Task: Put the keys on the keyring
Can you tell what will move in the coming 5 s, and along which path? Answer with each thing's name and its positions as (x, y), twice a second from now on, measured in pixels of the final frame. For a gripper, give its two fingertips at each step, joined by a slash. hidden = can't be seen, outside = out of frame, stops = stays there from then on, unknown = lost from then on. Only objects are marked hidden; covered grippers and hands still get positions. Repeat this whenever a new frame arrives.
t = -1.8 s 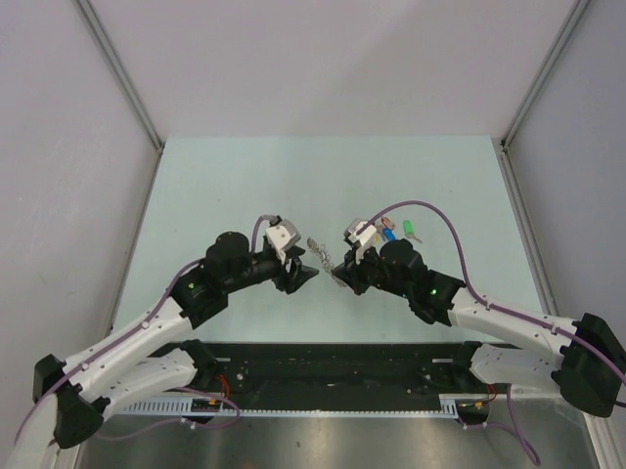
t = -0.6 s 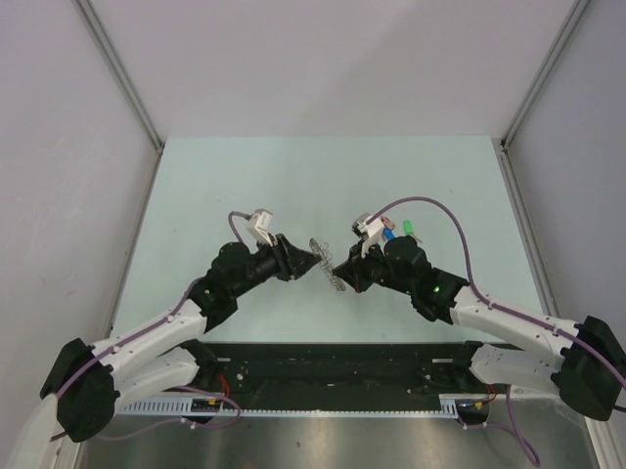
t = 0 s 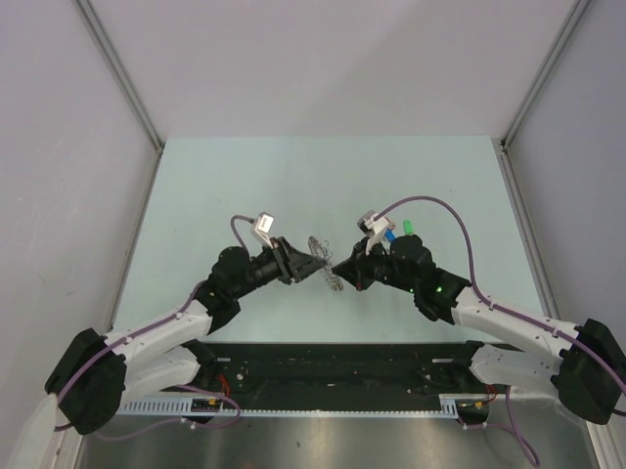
robot's right gripper: (334, 268)/(334, 268) (334, 269)/(334, 269) (335, 271)/(335, 271) (334, 272)/(334, 272) (332, 275)/(332, 275) (333, 277)/(334, 276) (342, 261)/(350, 256) (340, 272)/(344, 271) (334, 265)/(336, 265) stops

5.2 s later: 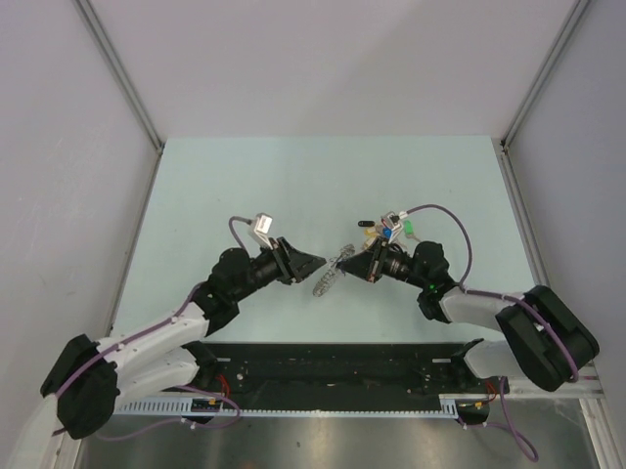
large metal keyring with small loops: (334, 271) (335, 247) (325, 278) (337, 275) (330, 276) (345, 277) (342, 280) (323, 275) (324, 279) (330, 283) (321, 283)
key with blue tag: (338, 265) hidden hidden hidden (324, 277) hidden hidden hidden (322, 291) (322, 293) (318, 295)
robot's left gripper: (315, 258)/(324, 258) (293, 240)/(308, 242) (284, 242)/(301, 245) (277, 239)/(294, 242) (296, 243)/(311, 252) (315, 243)/(323, 255) (330, 255)/(332, 260) (333, 259)/(333, 259) (328, 261)/(328, 261) (321, 266)/(321, 266) (322, 269)/(322, 269)
robot's right gripper: (337, 262)/(337, 262) (335, 249)/(335, 249) (339, 272)/(339, 272) (345, 261)/(345, 261) (338, 257)/(338, 257) (339, 247)/(339, 247) (336, 249)/(336, 249) (335, 252)/(335, 252) (337, 260)/(341, 251) (330, 262)/(333, 252) (323, 269)/(325, 259)

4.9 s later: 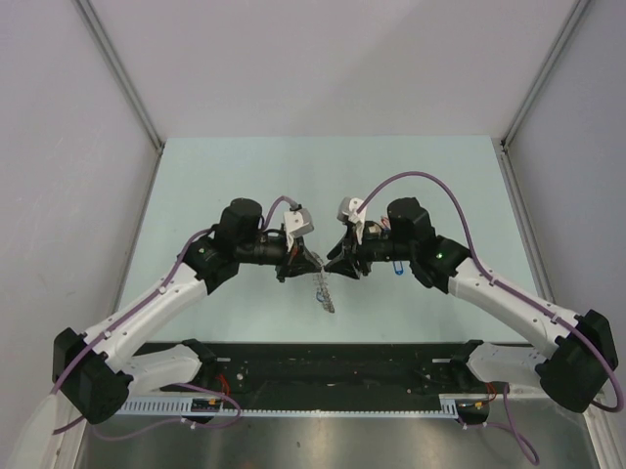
large metal keyring with small loops: (323, 283) (315, 283) (321, 270) (326, 268) (322, 268) (322, 268) (321, 266) (317, 275) (317, 273) stops
key with blue tag: (320, 295) (314, 296) (313, 285) (312, 283) (313, 281) (311, 281) (313, 280) (310, 278) (309, 278) (312, 283) (317, 287)
robot's left gripper: (322, 268)/(322, 268) (321, 270)/(321, 270) (307, 248)/(313, 265) (310, 248)/(314, 259) (315, 253)/(317, 259) (317, 255)/(318, 259) (319, 259)/(319, 259) (317, 252)/(317, 252) stops
robot's right gripper: (325, 267)/(327, 256) (322, 268)/(322, 268) (325, 257)/(325, 257) (325, 255)/(325, 255) (323, 254)/(323, 254) (322, 256)/(322, 256) (321, 256)/(321, 256) (330, 274)/(333, 257) (324, 269)/(332, 248) (319, 262)/(322, 254) (321, 277)/(323, 267)

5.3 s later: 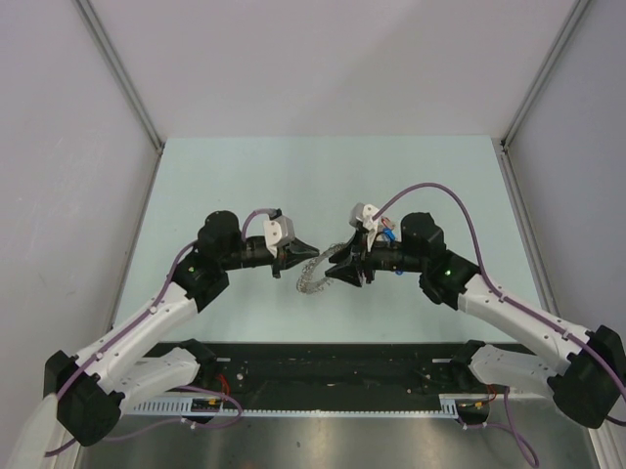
large metal keyring with small loops: (322, 269) (321, 270) (321, 272) (324, 276) (326, 278) (328, 271) (316, 260) (308, 250) stops
key with blue tag: hidden hidden (327, 283) (324, 287) (320, 287) (322, 281) (317, 271) (311, 263) stops
robot's left gripper: (319, 252)/(319, 252) (320, 254)/(320, 254) (319, 254)/(319, 254) (322, 255)/(323, 264) (323, 264)/(323, 264) (323, 257)/(323, 257) (313, 243)/(313, 243) (307, 235)/(307, 235) stops
robot's right gripper: (326, 272)/(329, 260) (325, 259)/(329, 246) (322, 252)/(322, 252) (323, 257)/(323, 257) (322, 260)/(322, 260) (331, 262)/(341, 237) (356, 245)/(377, 235) (363, 255)/(374, 254) (363, 253)/(369, 253) (361, 251)/(365, 251) (365, 247)/(365, 247)

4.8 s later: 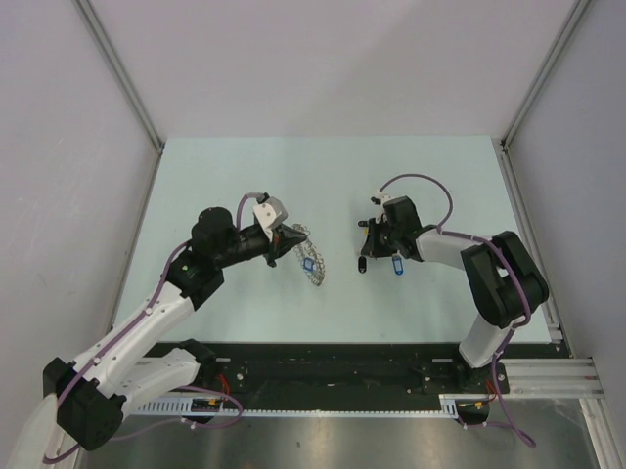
large metal keyring with small loops: (308, 254) (309, 251) (308, 250) (307, 252) (305, 254) (298, 251) stops
key with black tag: (363, 263) (359, 247) (367, 265) (365, 274) (361, 275) (361, 275) (361, 275) (361, 275) (361, 275) (360, 270) (347, 253)
key with blue tag: (308, 264) (309, 263) (310, 263) (308, 264) (307, 264) (301, 262) stops
robot's left gripper: (305, 236)/(305, 236) (305, 236)/(305, 236) (305, 236)/(305, 236) (303, 238)/(303, 238) (302, 237)/(302, 237) (296, 234)/(296, 234) (288, 234)/(288, 234) stops
robot's right gripper: (363, 251)/(363, 251) (363, 237)/(363, 237) (368, 258)/(368, 258) (368, 269)/(368, 269) (353, 265)/(358, 263) (345, 250)/(362, 242) (355, 260)/(367, 255) (357, 263)/(364, 261) (358, 264)/(359, 264) (357, 260)/(357, 260) (347, 242)/(347, 242)

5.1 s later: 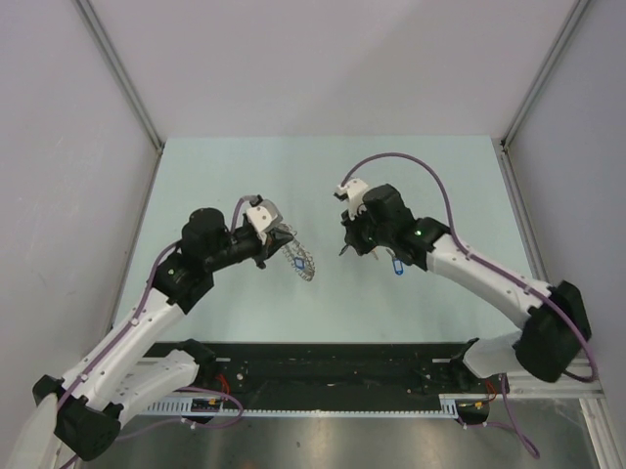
large metal keyring with small loops: (296, 252) (310, 245) (322, 253) (325, 261) (323, 266) stops
key with black tag: (344, 249) (358, 228) (351, 238) (351, 241) (342, 246) (335, 251) (331, 254) stops
key with blue tag: (299, 263) (310, 257) (318, 265) (318, 273) stops
robot's left gripper: (292, 236)/(292, 236) (305, 226)/(305, 226) (320, 235)/(320, 235) (323, 245)/(323, 245) (322, 250)/(322, 250) stops
robot's right gripper: (347, 239)/(347, 239) (357, 223)/(357, 223) (355, 217)/(355, 217) (351, 229)/(351, 229) (339, 237)/(339, 237) (333, 245)/(333, 245) (330, 245)/(330, 245) stops

